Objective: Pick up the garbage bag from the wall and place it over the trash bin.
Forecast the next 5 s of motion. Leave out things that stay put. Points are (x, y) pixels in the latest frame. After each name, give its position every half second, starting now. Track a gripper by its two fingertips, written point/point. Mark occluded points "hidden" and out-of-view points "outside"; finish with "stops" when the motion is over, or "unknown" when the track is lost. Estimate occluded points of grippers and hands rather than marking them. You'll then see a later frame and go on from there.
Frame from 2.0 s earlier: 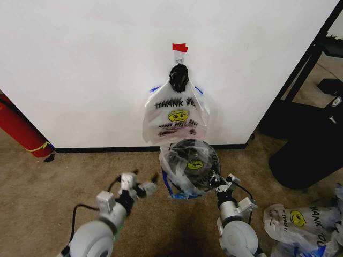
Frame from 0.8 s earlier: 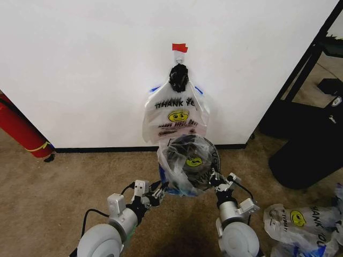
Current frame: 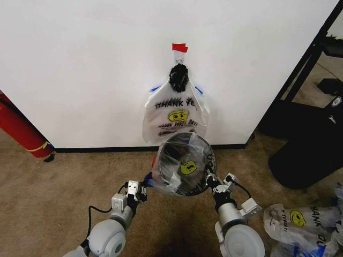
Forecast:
translucent smiley garbage bag: (183, 164) (182, 160) (181, 159) (166, 169) (158, 175) (156, 175) (153, 177) (151, 178) (152, 177) (155, 174) (155, 174)
red trash bin: (184, 163) (183, 158) (180, 156) (166, 166) (158, 172) (157, 173) (154, 175) (153, 178) (155, 177) (157, 174) (157, 172)
robot's left gripper: (145, 181)/(145, 181) (149, 183)/(156, 188) (156, 176)/(174, 185) (158, 167)/(165, 169) (154, 172)/(154, 172) (156, 170)/(156, 170) (158, 166)/(158, 166) (155, 161)/(155, 161) (155, 164)/(155, 164) (159, 174)/(159, 174) (152, 170)/(152, 170)
robot's right gripper: (208, 166)/(208, 166) (204, 161)/(204, 161) (202, 159)/(202, 159) (193, 161)/(193, 161) (179, 164)/(179, 164) (178, 164)/(178, 164) (176, 164)/(176, 164) (176, 166)/(176, 166) (178, 163)/(178, 163) stops

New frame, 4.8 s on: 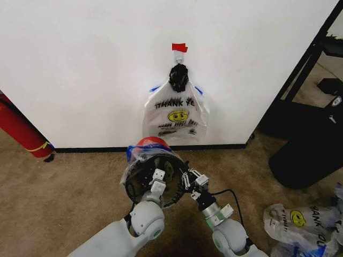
translucent smiley garbage bag: (153, 175) (157, 173) (162, 170) (160, 170) (153, 173) (154, 172) (163, 168) (167, 173) (171, 178) stops
red trash bin: (155, 172) (159, 171) (163, 170) (161, 168) (155, 167) (156, 168) (163, 167) (167, 170) (171, 174) (171, 174) (170, 176)
robot's left gripper: (157, 173)/(157, 173) (150, 163)/(150, 163) (161, 161)/(161, 161) (157, 171)/(157, 171) (158, 175)/(158, 175) (157, 166)/(157, 166) (172, 165)/(172, 166) (168, 145)/(179, 156) (145, 131)/(161, 146) (148, 135)/(159, 153) (147, 131)/(159, 147)
robot's right gripper: (178, 161)/(178, 161) (178, 162)/(177, 162) (179, 162)/(179, 162) (187, 158)/(187, 158) (178, 160)/(178, 160) (177, 160)/(177, 160) (186, 161)/(186, 161) (193, 163)/(193, 163) (193, 162)/(193, 162) (192, 162)/(192, 162) (189, 166)/(189, 166)

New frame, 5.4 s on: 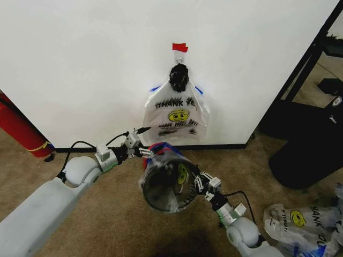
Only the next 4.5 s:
translucent smiley garbage bag: (170, 179) (183, 163) (182, 163) (181, 164) (180, 164) (178, 167) (177, 168) stops
red trash bin: (169, 178) (183, 162) (183, 163) (183, 164) (182, 165) (180, 169) (178, 171) stops
robot's left gripper: (150, 127)/(163, 143) (122, 121)/(141, 132) (141, 154)/(158, 166) (136, 152)/(152, 163) (156, 163)/(168, 188) (156, 166)/(166, 191) (155, 166)/(165, 190) (153, 167)/(164, 191) (150, 162)/(163, 185) (117, 130)/(140, 132)
robot's right gripper: (190, 165)/(190, 165) (205, 165)/(205, 165) (208, 164)/(208, 164) (203, 164)/(203, 164) (202, 170)/(202, 170) (200, 169)/(200, 169) (205, 172)/(197, 167) (213, 177)/(197, 172) (209, 150)/(193, 154) (239, 143)/(215, 150)

